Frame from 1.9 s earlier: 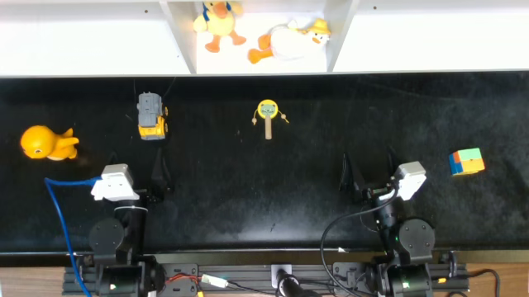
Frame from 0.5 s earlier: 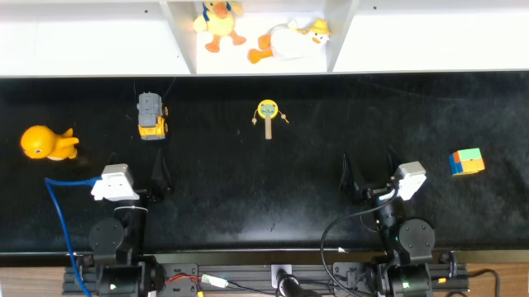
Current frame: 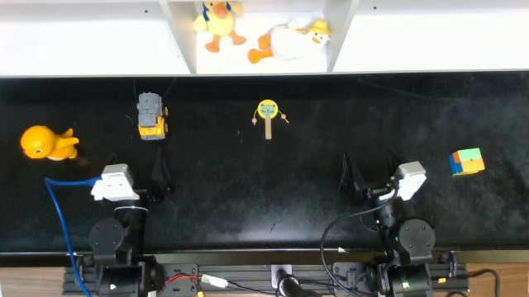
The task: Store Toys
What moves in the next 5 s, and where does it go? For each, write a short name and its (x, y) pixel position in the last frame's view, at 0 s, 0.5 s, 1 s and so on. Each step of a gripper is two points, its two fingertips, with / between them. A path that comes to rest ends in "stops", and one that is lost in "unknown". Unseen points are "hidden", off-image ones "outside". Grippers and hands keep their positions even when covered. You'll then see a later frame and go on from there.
orange dinosaur toy: (49, 144) (49, 144) (49, 144) (49, 144) (49, 144) (49, 144) (49, 144) (49, 144) (49, 144) (48, 142) (29, 101)
robot's left gripper: (116, 155)/(158, 151) (116, 155)/(158, 151) (115, 155)/(157, 151) (100, 160)/(144, 152) outside/(43, 96) outside/(29, 127) (7, 169)/(53, 152) (15, 160)/(60, 148) (29, 146)/(57, 139) (37, 144)/(49, 140) (11, 96)/(22, 94)

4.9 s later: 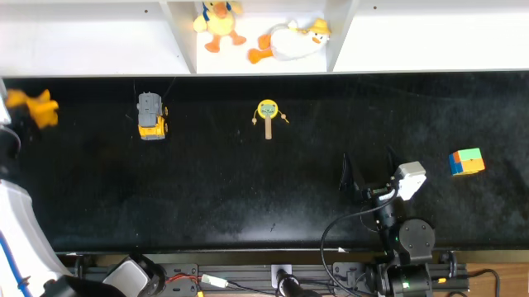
orange dinosaur toy: (24, 107) (50, 76) (50, 64) (46, 55) (42, 45) (41, 43) stops
robot's left gripper: (12, 108)/(23, 106) (41, 76)/(52, 76) (38, 63)/(48, 62) (37, 50)/(46, 49) (31, 44)/(40, 43) (23, 44)/(43, 39) (11, 48)/(56, 37) (5, 70)/(53, 56) (53, 108)/(103, 100) (136, 129)/(177, 130) (141, 128)/(180, 128)

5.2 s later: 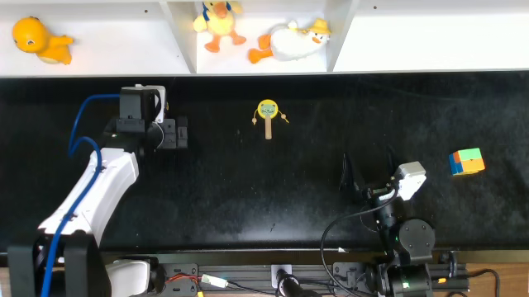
grey and yellow toy truck: (152, 116) (154, 114) (153, 113) (152, 112) (152, 113) (144, 102) (143, 77) (141, 61) (140, 55) (141, 51) (141, 50)
robot's left gripper: (141, 128)/(180, 127) (130, 125)/(171, 123) (130, 117)/(168, 113) (138, 117)/(165, 115) (140, 116)/(162, 114) (131, 111)/(154, 109) (131, 76)/(154, 74) (128, 64)/(152, 62) (128, 57)/(152, 55) (120, 57)/(161, 54) (128, 70)/(169, 69)

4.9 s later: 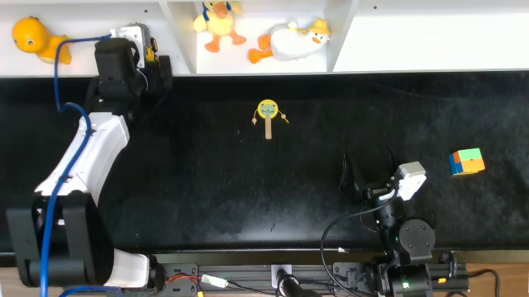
robot's left gripper: (124, 65)/(165, 63) (112, 108)/(159, 105) (102, 150)/(150, 140) (108, 146)/(155, 137) (105, 160)/(145, 149) stops
robot's right gripper: (346, 153)/(387, 146) (346, 153)/(387, 146) (346, 153)/(387, 146) (346, 153)/(387, 146) (346, 153)/(387, 146) (346, 153)/(387, 146) (346, 153)/(387, 146) (346, 153)/(387, 146) (347, 153)/(387, 146) (342, 155)/(381, 146) (338, 144)/(380, 132)

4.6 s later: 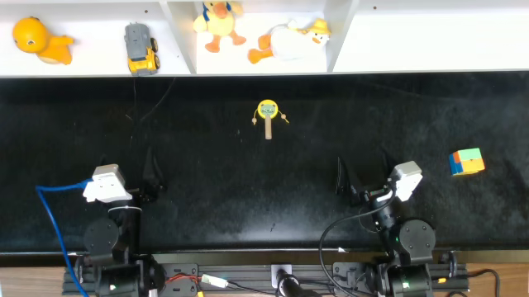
yellow rattle drum: (268, 116) (268, 116) (268, 116) (268, 116) hidden hidden hidden hidden hidden hidden (428, 71)
robot's right gripper: (340, 156)/(379, 146) (333, 135)/(375, 123) (253, 124)/(295, 108) (247, 133)/(287, 131) (249, 137)/(287, 141) (252, 134)/(283, 134) (263, 132)/(271, 132) (267, 141)/(271, 141) (319, 128)/(323, 129) (399, 129)/(403, 130) (419, 88)/(424, 87)

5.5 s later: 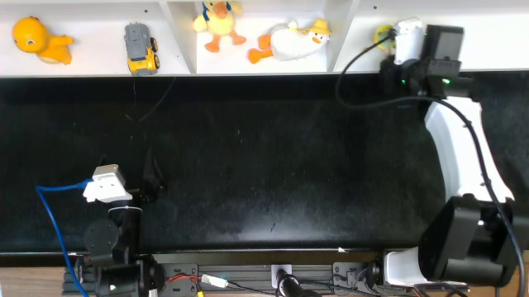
yellow rattle drum: (388, 45) (381, 37) (378, 39) (375, 42) stops
robot's right gripper: (383, 62)/(387, 61) (376, 54)/(379, 54) (358, 57)/(396, 52) (381, 75)/(422, 83) (502, 149)/(515, 196) (487, 157)/(496, 199) (471, 148)/(487, 187) (462, 155)/(478, 191) (466, 157)/(476, 180) (467, 159)/(476, 177) (465, 156)/(477, 174)

